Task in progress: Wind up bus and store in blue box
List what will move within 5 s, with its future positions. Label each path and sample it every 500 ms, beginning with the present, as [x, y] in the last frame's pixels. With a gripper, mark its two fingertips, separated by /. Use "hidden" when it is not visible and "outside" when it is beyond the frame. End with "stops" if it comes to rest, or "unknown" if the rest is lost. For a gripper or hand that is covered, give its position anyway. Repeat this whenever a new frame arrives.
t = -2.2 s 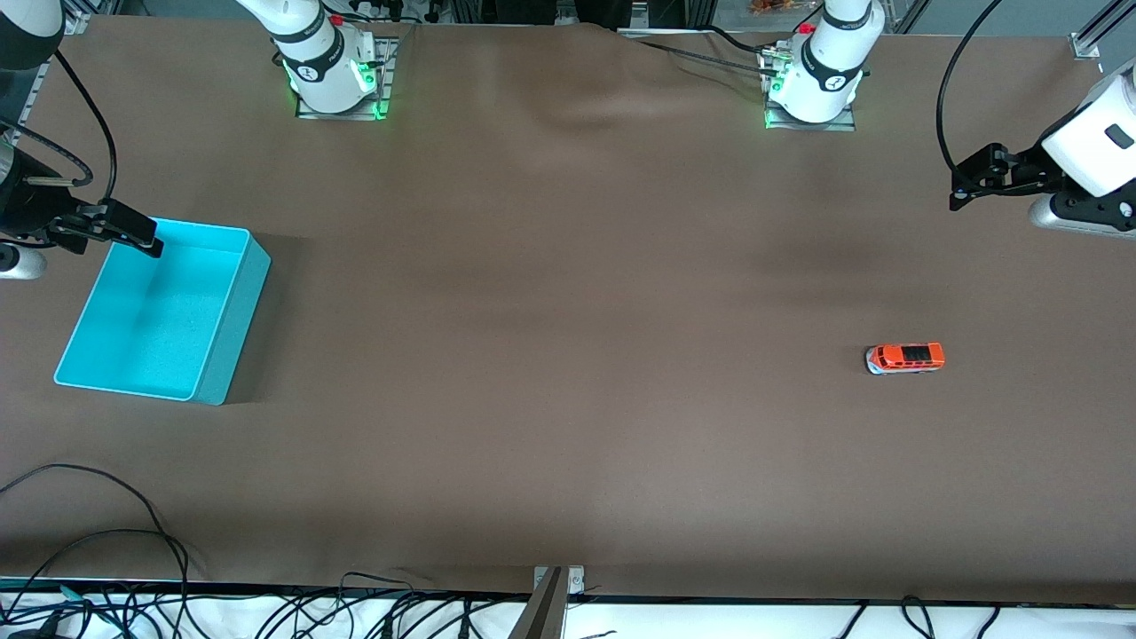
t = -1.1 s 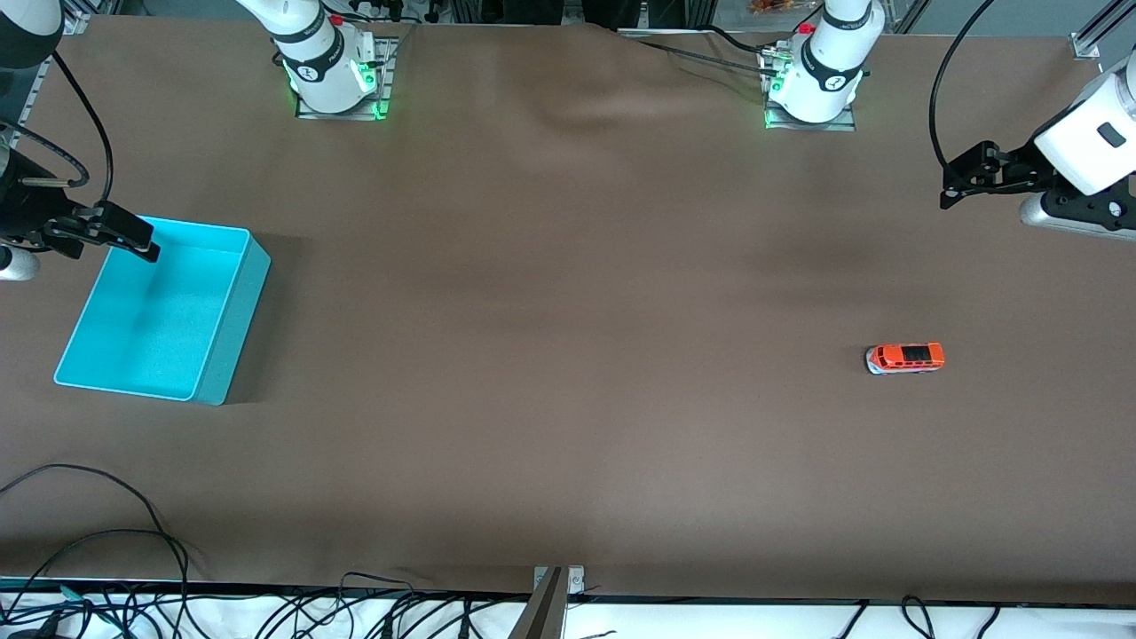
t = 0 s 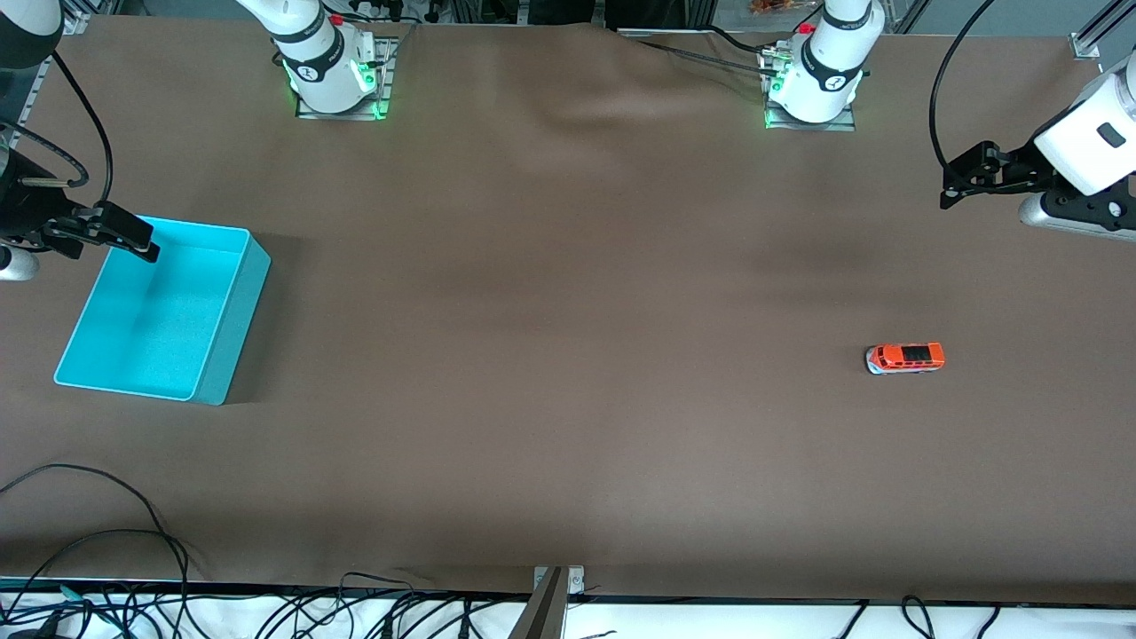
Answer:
robot's left gripper: [946, 201]/[1019, 213] [933, 202]/[1006, 216] [927, 203]/[999, 218] [927, 208]/[999, 223] [922, 225]/[989, 255] [932, 247]/[984, 297] [914, 277]/[942, 334] [917, 287]/[933, 340] [909, 311]/[918, 360] [911, 331]/[919, 376] [898, 339]/[902, 370]

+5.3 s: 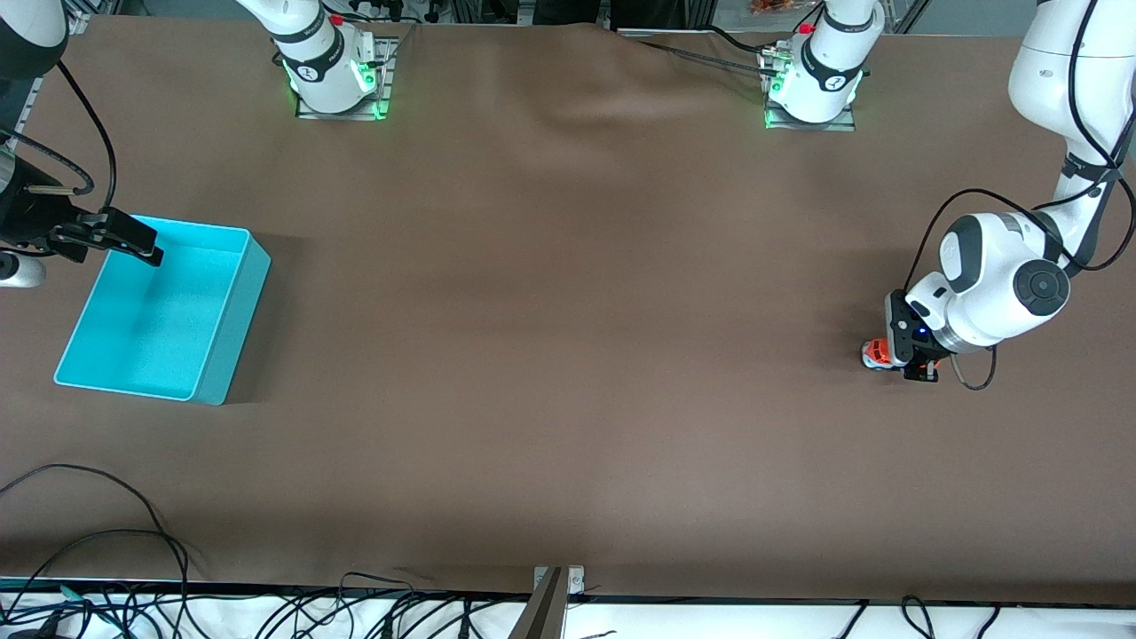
orange toy bus: [902, 357] [896, 355] [898, 355] [921, 351] [943, 347] [966, 342] [990, 337] [999, 335] [1010, 334] [1017, 332] [1025, 331]
robot's left gripper: [896, 343]/[898, 368] [892, 343]/[895, 368] [893, 343]/[896, 367] [915, 340]/[920, 364] [941, 335]/[946, 360] [960, 332]/[965, 356] [987, 327]/[992, 351] [997, 326]/[1001, 350] [1007, 325]/[1011, 349] [1018, 321]/[1023, 345] [1027, 320]/[1032, 344]

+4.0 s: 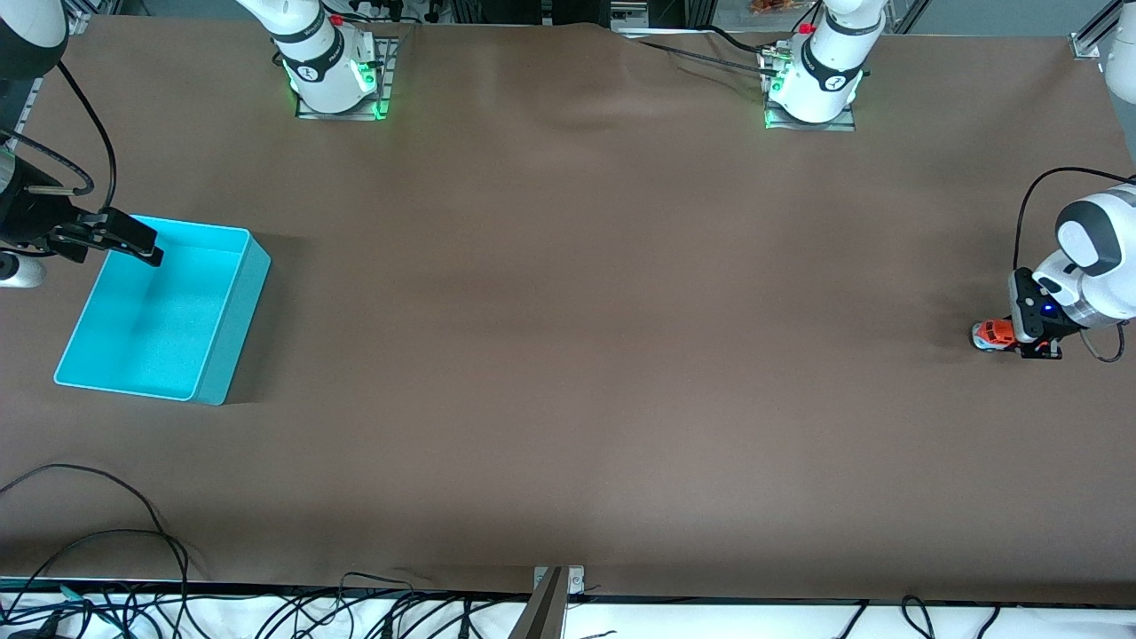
orange toy bus: [1010, 334] [1017, 332] [1025, 331] [1027, 329] [995, 326] [892, 322] [738, 316] [527, 311] [327, 307] [313, 307] [300, 307]
robot's left gripper: [1007, 325]/[1011, 349] [1018, 321]/[1023, 345] [1027, 320]/[1032, 344] [1021, 311]/[1028, 342] [1061, 294]/[1075, 341] [1065, 318]/[1090, 371] [1006, 317]/[1037, 371] [975, 300]/[1020, 347] [995, 309]/[1051, 349] [993, 324]/[1057, 356] [986, 330]/[1053, 354]

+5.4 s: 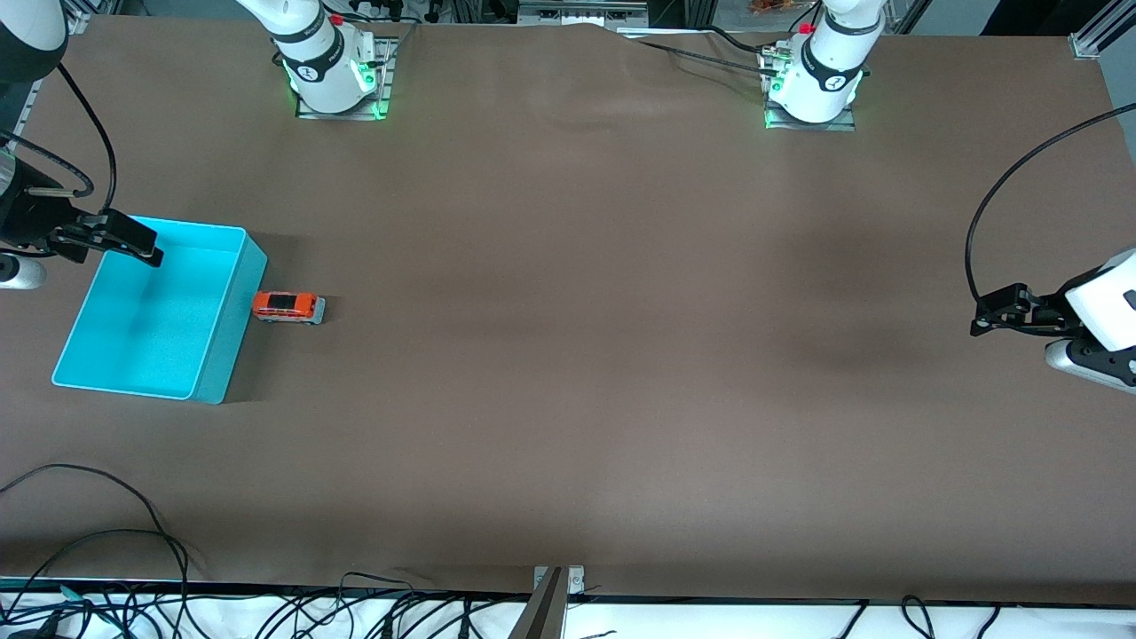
robot's left gripper: [977, 327]/[1044, 349] [950, 295]/[1018, 319] [952, 276]/[1024, 294] [951, 250]/[1025, 269] [941, 233]/[1012, 253] [946, 233]/[1017, 252] [946, 229]/[1017, 248] [970, 228]/[1044, 245] [981, 225]/[1056, 242] [989, 219]/[1066, 236] [988, 219]/[1064, 235]
robot's right gripper: [88, 256]/[156, 259] [76, 255]/[142, 261] [92, 263]/[157, 268] [147, 280]/[207, 282] [195, 280]/[250, 281] [228, 273]/[278, 275] [246, 273]/[290, 287] [265, 269]/[295, 298] [273, 273]/[288, 310] [267, 280]/[274, 320] [274, 285]/[281, 324]

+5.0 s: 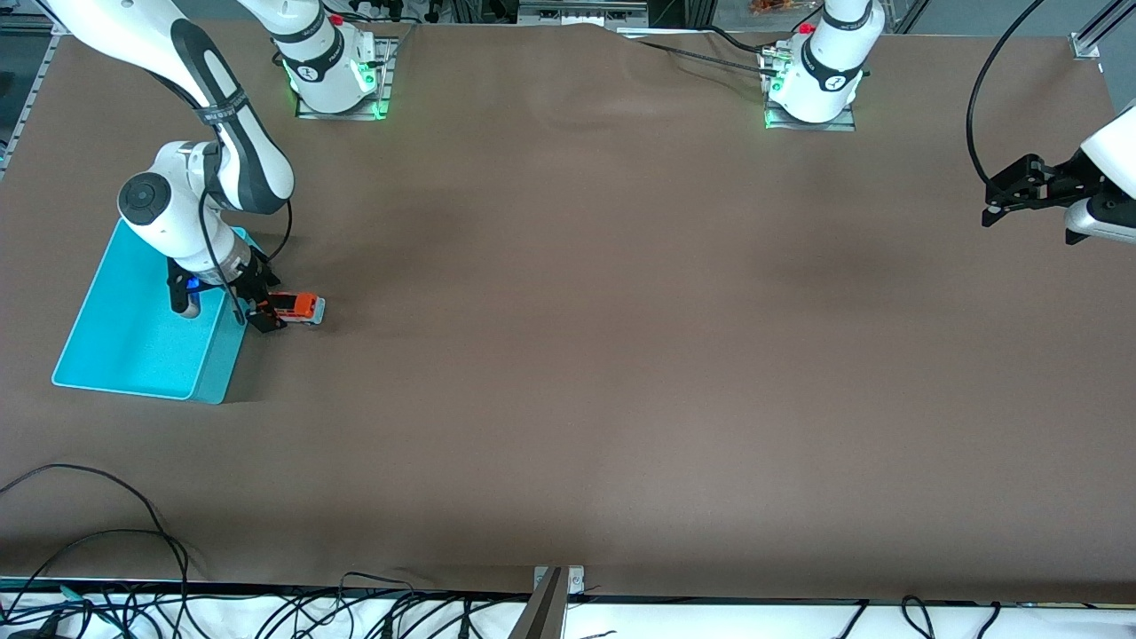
orange toy bus: [289, 307] [289, 309] [279, 302] [268, 295] [240, 286] [144, 272] [160, 282] [176, 293] stops
robot's right gripper: [274, 285]/[281, 324] [282, 298]/[286, 320] [282, 300]/[286, 322] [261, 299]/[269, 320] [234, 280]/[256, 293] [129, 270]/[158, 275] [157, 283]/[185, 285] [162, 292]/[190, 294] [166, 295]/[193, 296] [150, 294]/[198, 297] [107, 274]/[162, 279]

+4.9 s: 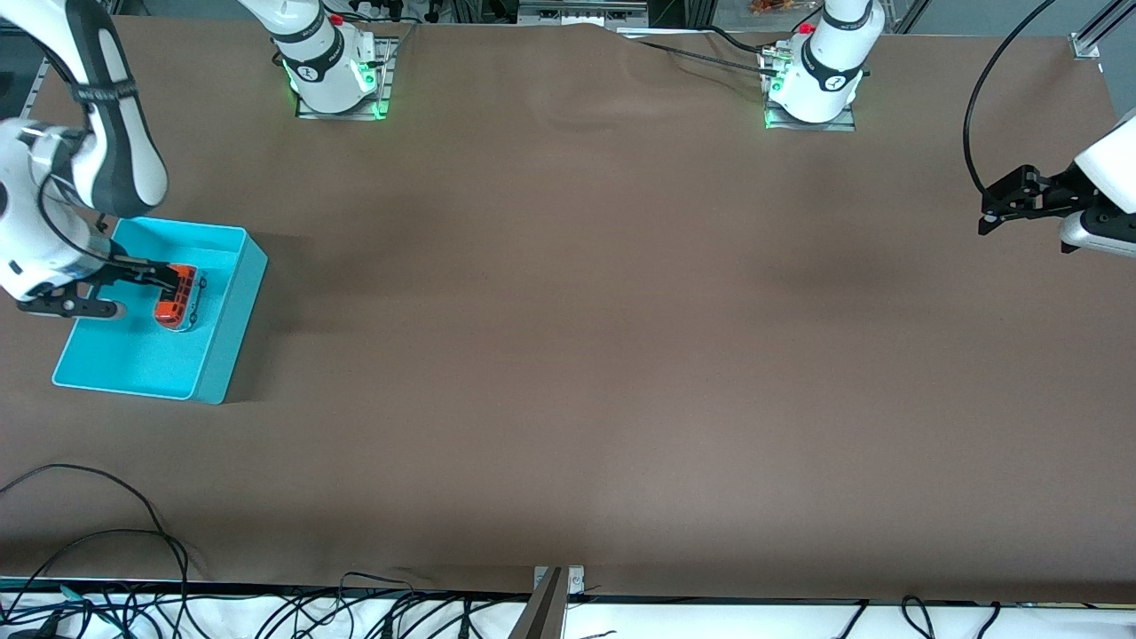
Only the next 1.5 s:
robot's right gripper: [116, 280]/[170, 285] [88, 244]/[146, 251] [62, 211]/[124, 218] [154, 221]/[215, 232]

